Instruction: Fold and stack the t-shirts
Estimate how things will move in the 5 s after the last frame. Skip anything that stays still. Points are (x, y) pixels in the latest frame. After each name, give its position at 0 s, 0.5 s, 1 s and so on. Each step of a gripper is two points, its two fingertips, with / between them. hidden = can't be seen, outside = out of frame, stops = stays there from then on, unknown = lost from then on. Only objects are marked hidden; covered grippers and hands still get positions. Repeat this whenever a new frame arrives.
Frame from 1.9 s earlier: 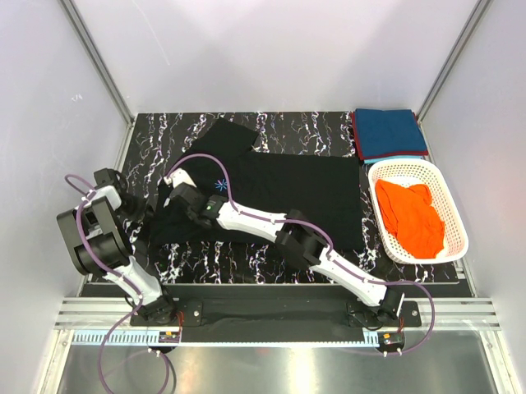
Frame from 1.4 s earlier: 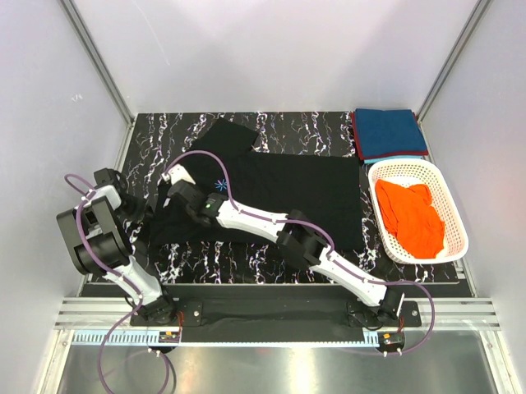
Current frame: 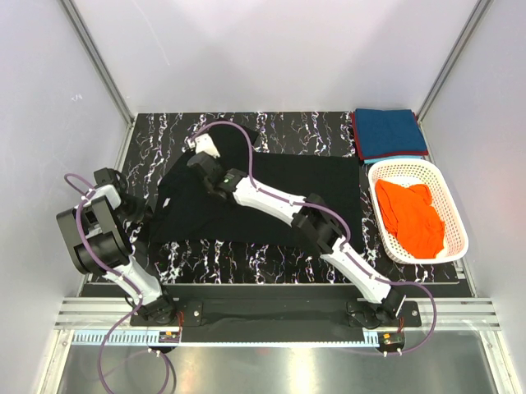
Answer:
robot's left gripper: (151, 217)/(151, 216) (149, 218)/(150, 215) (132, 205)/(136, 198) (145, 224)/(147, 221) (150, 231)/(153, 227) (151, 233)/(158, 222) (157, 234)/(164, 224) (158, 233)/(165, 224) (158, 234)/(161, 230) (152, 223)/(152, 223) (147, 217)/(148, 216)
robot's right gripper: (219, 170)/(219, 170) (224, 172)/(224, 172) (225, 172)/(225, 172) (229, 174)/(229, 174) (231, 176)/(231, 176) (233, 177)/(233, 177) (238, 179)/(238, 179) (241, 178)/(241, 178) (239, 177)/(239, 177) stops

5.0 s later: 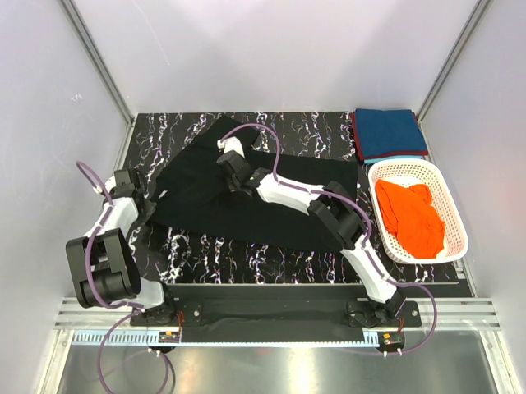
robot's left gripper: (147, 217)/(148, 216) (134, 217)/(146, 203) (183, 193)/(197, 183) (177, 206)/(190, 195) (169, 213)/(183, 203) (173, 203)/(188, 192) (192, 176)/(205, 170) (203, 173)/(215, 171) (211, 176)/(211, 176) (205, 176)/(205, 176) (203, 176)/(203, 176)
robot's right gripper: (236, 178)/(236, 178) (238, 176)/(243, 173) (240, 173)/(244, 172) (224, 193)/(225, 193) (236, 199)/(238, 199) (239, 185)/(249, 188) (231, 190)/(241, 195) (231, 192)/(239, 196) (233, 193)/(233, 193) (237, 191)/(237, 191) (245, 178)/(245, 178)

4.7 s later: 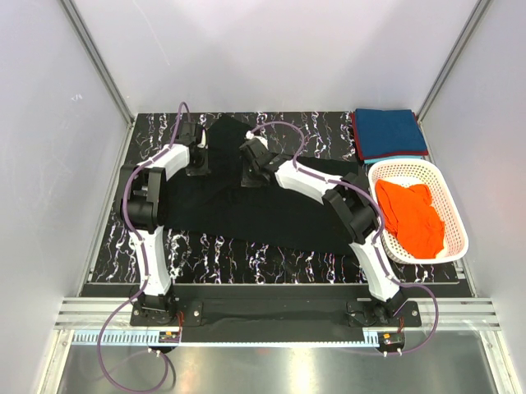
robot's left gripper: (203, 176)/(203, 176) (202, 176)/(202, 176) (189, 169)/(198, 168) (187, 189)/(194, 187) (159, 211)/(168, 205) (145, 217)/(148, 215) (139, 226)/(139, 226) (130, 228)/(134, 224) (136, 193)/(148, 181) (158, 155)/(168, 148) (176, 176)/(176, 176)
robot's right gripper: (244, 184)/(244, 184) (247, 182)/(247, 182) (248, 186)/(256, 185) (265, 210)/(270, 210) (290, 234)/(294, 234) (303, 242)/(306, 242) (306, 244)/(309, 244) (313, 248)/(316, 249) (308, 235)/(318, 237) (287, 180)/(298, 181) (291, 223)/(291, 223)

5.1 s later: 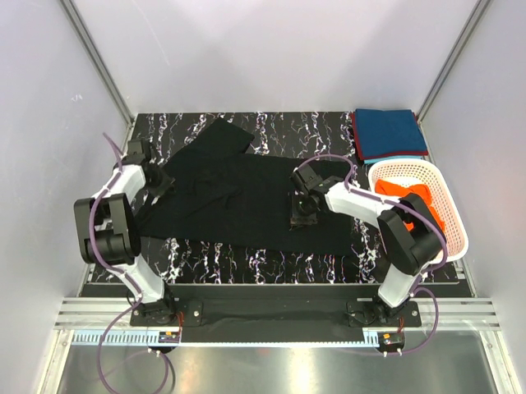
black t-shirt: (248, 196) (247, 197) (241, 201) (235, 203) stops
robot's left gripper: (173, 191)/(173, 191) (164, 220)/(164, 220) (153, 229)/(153, 229) (141, 223)/(147, 217) (144, 138)/(159, 129) (157, 152)/(172, 146) (155, 152)/(170, 147) (160, 157)/(172, 152) stops
robot's right gripper: (291, 228)/(291, 228) (290, 224)/(290, 224) (292, 218)/(293, 218) (295, 205)/(299, 205) (298, 166)/(306, 167) (310, 159)/(321, 160) (318, 165)/(329, 164) (324, 155)/(335, 155) (324, 162)/(334, 161) (325, 165)/(333, 164) (327, 163)/(330, 163)

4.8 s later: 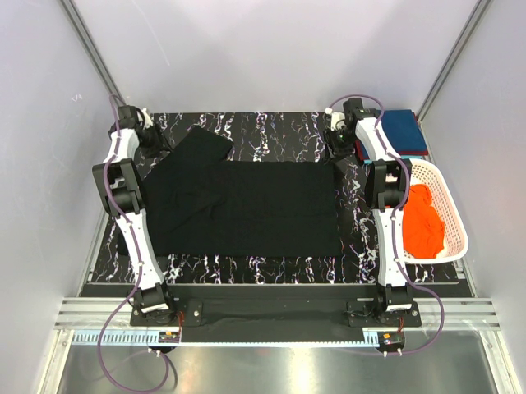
robot's left gripper: (162, 155)/(171, 150) (164, 156)/(170, 153) (169, 156)/(169, 156) (165, 146)/(165, 146) (156, 156)/(164, 153) (159, 162)/(168, 159) (165, 159)/(165, 159) (166, 155)/(166, 155) (162, 152)/(162, 152) (160, 160)/(160, 160) (158, 155)/(167, 150)
robot's right gripper: (326, 163)/(333, 162) (329, 163)/(329, 163) (329, 162)/(329, 162) (332, 156)/(332, 156) (332, 158)/(332, 158) (331, 158)/(331, 158) (332, 158)/(332, 158) (335, 156)/(335, 156) (338, 161)/(338, 161) (342, 164)/(342, 164) (335, 164)/(335, 164)

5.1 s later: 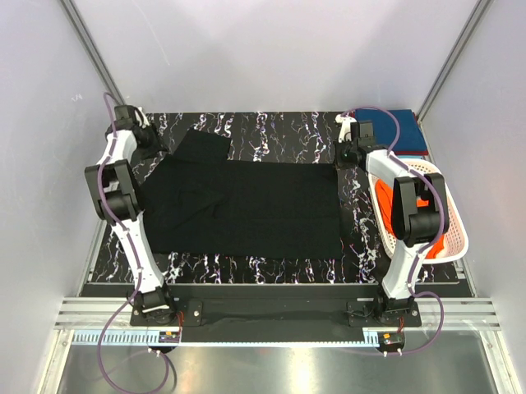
black t-shirt: (234, 204) (234, 204) (234, 204) (234, 206) (234, 208) (234, 213) (234, 218) stops
robot's left gripper: (159, 155)/(169, 150) (172, 157)/(175, 155) (169, 152)/(169, 152) (164, 160)/(164, 160) (160, 167)/(160, 167) (157, 179)/(157, 179) (154, 185)/(154, 185) (150, 194)/(155, 191) (150, 178)/(159, 172) (153, 166)/(163, 161) (165, 168)/(174, 163)
robot's right gripper: (334, 165)/(334, 165) (332, 161)/(332, 161) (337, 164)/(337, 164) (342, 167)/(342, 167) (342, 170)/(342, 170) (344, 180)/(344, 180) (344, 192)/(344, 192) (341, 204)/(345, 204) (305, 184)/(311, 185) (268, 171)/(273, 172) (265, 173)/(271, 175)

